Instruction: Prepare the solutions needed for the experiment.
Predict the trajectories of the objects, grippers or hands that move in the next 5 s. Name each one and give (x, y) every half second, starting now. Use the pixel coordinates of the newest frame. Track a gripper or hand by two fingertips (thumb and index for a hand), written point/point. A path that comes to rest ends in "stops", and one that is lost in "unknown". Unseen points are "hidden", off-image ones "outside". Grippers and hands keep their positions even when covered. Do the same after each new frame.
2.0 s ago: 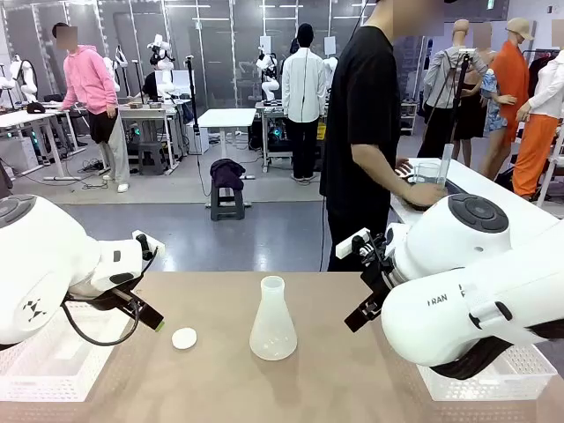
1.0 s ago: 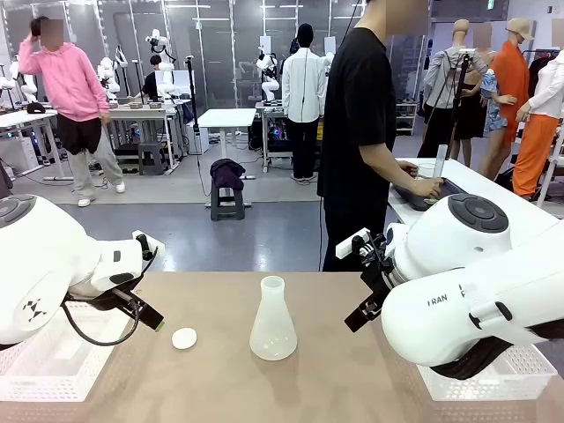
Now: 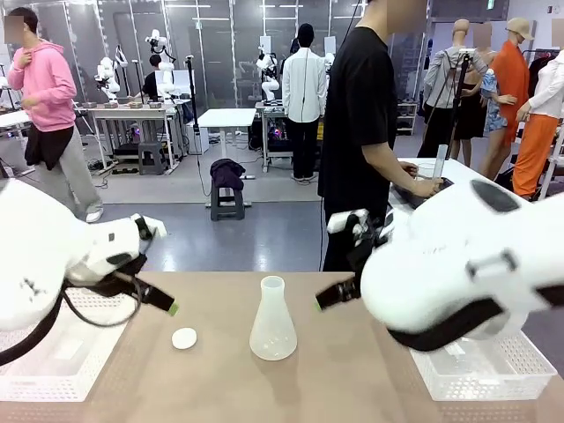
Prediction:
clear plastic beaker: (426, 178) (426, 178) (426, 177) (413, 175) (399, 173) (345, 178) (300, 181) (298, 197) (312, 219) (304, 230) (300, 234)
plastic graduated cylinder: (438, 174) (438, 174) (438, 174) (399, 171) (360, 167) (289, 170) (250, 171) (243, 182) (247, 201) (238, 209) (232, 215)
hand on the left: (441, 181)/(440, 189) (441, 181)/(440, 189) (439, 182)/(439, 190) (401, 178)/(401, 189) (363, 174)/(363, 189) (293, 179)/(291, 192) (255, 181)/(252, 193) (249, 193)/(245, 208) (255, 213)/(248, 231) (246, 223)/(240, 241) (241, 230)/(235, 247)
hand on the right: (411, 166)/(418, 170) (410, 166)/(417, 170) (411, 166)/(418, 170) (400, 162)/(407, 167) (389, 159)/(397, 163) (339, 160)/(352, 164) (306, 160)/(315, 168) (307, 174)/(315, 182) (323, 191)/(331, 200) (317, 199)/(324, 211) (312, 202)/(319, 214)
robot's left gripper: (175, 307)/(146, 294) (152, 254)/(127, 267) (151, 251)/(131, 274) (147, 239)/(132, 275) (127, 211)/(131, 261) (127, 216)/(129, 265) stops
robot's right gripper: (355, 292)/(319, 302) (383, 254)/(350, 236) (377, 263)/(349, 235) (375, 263)/(355, 224) (368, 260)/(360, 211) (367, 261)/(360, 212) (383, 256)/(368, 214) (429, 236)/(400, 220) (434, 232)/(405, 217) (436, 232)/(409, 223) (434, 238)/(430, 249)

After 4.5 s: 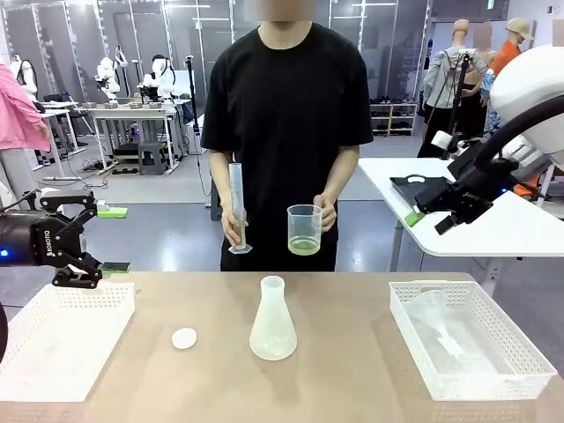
clear plastic beaker: (304, 230) (300, 234) (299, 233) (298, 228) (296, 233) (293, 240) (294, 244) stops
plastic graduated cylinder: (238, 209) (232, 215) (225, 221) (217, 224) (215, 228) (218, 229) (223, 230) (226, 231) stops
hand on the left: (246, 223)/(240, 241) (241, 230)/(235, 247) (234, 234)/(229, 253) (227, 237)/(222, 256) (225, 241)/(220, 259) (229, 243)/(224, 262) (233, 244)/(228, 263) (235, 245)/(230, 264) (236, 244)/(231, 264) stops
hand on the right: (317, 199)/(324, 211) (312, 202)/(319, 214) (308, 201)/(317, 211) (302, 197)/(314, 207) (299, 199)/(311, 210) (301, 205)/(312, 216) (304, 210)/(314, 221) stops
robot's right gripper: (436, 232)/(409, 223) (434, 238)/(430, 249) (436, 238)/(436, 250) (431, 236)/(443, 253) (431, 242)/(449, 259) (431, 253)/(450, 268) (432, 277)/(452, 291) (429, 291)/(451, 304) (429, 305)/(450, 315) (433, 311)/(444, 316) (438, 313)/(438, 313)

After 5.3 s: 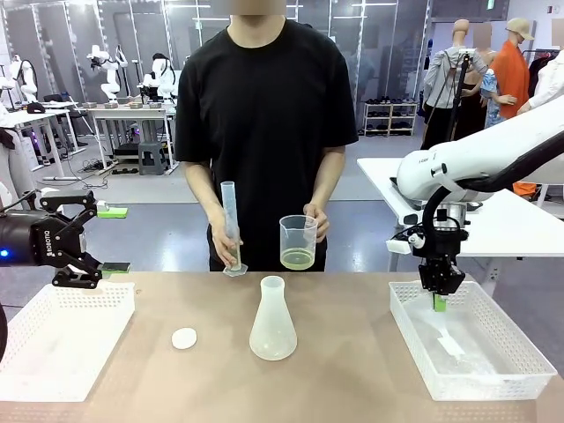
translucent plastic funnel: (429, 314) (434, 284) (443, 242) (439, 227) (411, 215) (369, 205) (296, 194) (281, 193) (271, 197) (254, 206) (262, 220)
robot's right gripper: (439, 310)/(440, 311) (442, 286)/(444, 287) (448, 226)/(450, 227) (445, 219)/(446, 221) (442, 216)/(443, 217) (367, 199)/(368, 201) (297, 195)/(299, 197) (293, 196)/(295, 198) (276, 199)/(278, 201) (268, 215)/(270, 217) (276, 225)/(278, 227)

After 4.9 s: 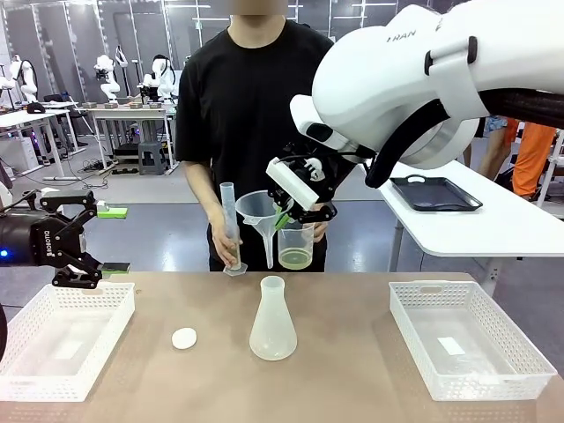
translucent plastic funnel: (262, 218) (264, 228) (264, 235) (264, 242) (265, 248) (259, 238) (261, 239) (265, 243) (267, 249) (267, 271) (269, 271)
robot's right gripper: (275, 223)/(277, 226) (277, 235)/(279, 237) (275, 247)/(277, 249) (276, 249)/(278, 251) (277, 253)/(279, 255) (271, 246)/(273, 248) (280, 228)/(282, 230) (285, 245)/(287, 247) (279, 254)/(281, 257) (271, 249)/(285, 264) (280, 237)/(295, 255)

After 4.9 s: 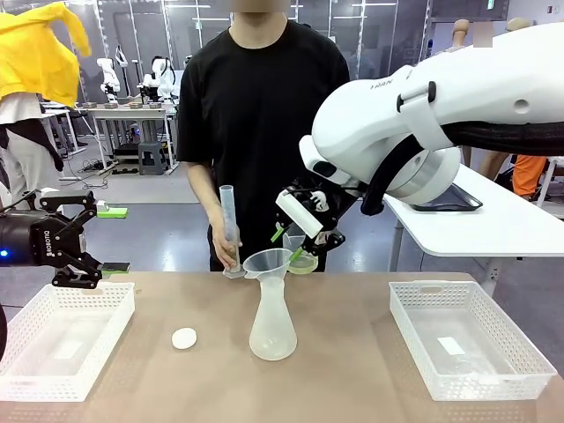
clear plastic beaker: (300, 247) (301, 241) (307, 229) (311, 220) (311, 223) (311, 225) (311, 227) (312, 225) (313, 223) (312, 223) (307, 223)
plastic graduated cylinder: (230, 232) (222, 232) (218, 226) (214, 223) (213, 227) (212, 232) (212, 235) (212, 234) (213, 232) stops
hand on the left: (241, 244)/(235, 264) (234, 241)/(229, 263) (221, 228)/(218, 251) (212, 217)/(209, 242) (212, 220)/(205, 242) (212, 223)/(201, 242) (213, 224)/(199, 242) (214, 223)/(200, 240) (215, 220)/(201, 238) (216, 218)/(201, 234) (216, 216)/(199, 230)
hand on the right: (312, 212)/(321, 224) (313, 207)/(322, 219) (317, 194)/(326, 206) (319, 184)/(328, 196) (309, 188)/(319, 197) (299, 192)/(310, 199) (291, 194)/(303, 200) (288, 193)/(300, 197) (287, 192)/(298, 197) (285, 192)/(295, 197) (278, 194)/(285, 197)
robot's right gripper: (276, 240)/(291, 257) (317, 238)/(333, 255) (383, 251)/(402, 270) (389, 254)/(408, 274) (388, 254)/(407, 273) (457, 263)/(475, 284) (502, 283)/(514, 304) (439, 265)/(433, 274) (437, 269)/(430, 277) (421, 262)/(414, 249) (414, 223)/(416, 199)

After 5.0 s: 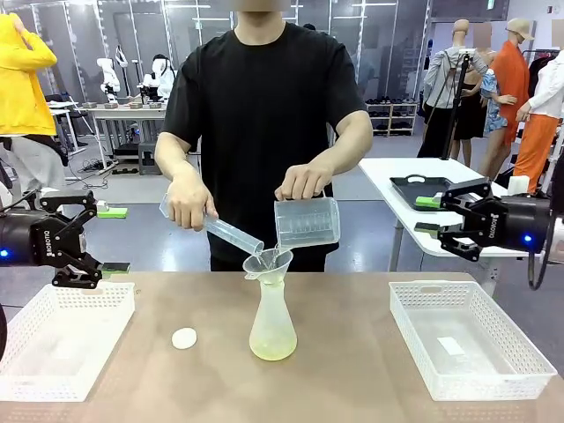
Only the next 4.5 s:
clear plastic beaker: (307, 223) (299, 224) (298, 222) (307, 216) (314, 218) (319, 219) (333, 219) (354, 220) (431, 237) (461, 284)
plastic graduated cylinder: (212, 227) (213, 223) (216, 222) (220, 227) (212, 222) (211, 219) (226, 219) (247, 219) (332, 206) (398, 250)
hand on the left: (216, 216)/(199, 230) (219, 214)/(199, 224) (220, 214)/(201, 225) (218, 218)/(207, 236) (216, 219)/(211, 241) (219, 221)/(216, 242) (234, 223)/(231, 242) (253, 223)/(254, 241) (335, 207)/(340, 229) (403, 252)/(403, 271)
hand on the right: (278, 194)/(285, 197) (274, 199)/(276, 203) (281, 196)/(280, 201) (302, 180)/(307, 189) (313, 182)/(322, 191) (310, 189)/(322, 197) (319, 191)/(333, 198) (338, 193)/(354, 200) (410, 208)/(428, 214) (452, 250)/(468, 254)
robot's right gripper: (414, 223)/(416, 199) (413, 219)/(415, 196) (409, 223)/(410, 200) (396, 242)/(397, 218) (396, 242)/(397, 218) (396, 242)/(397, 218) (396, 242)/(397, 218) (391, 243)/(390, 219) (351, 238)/(339, 219) (322, 251)/(306, 236)

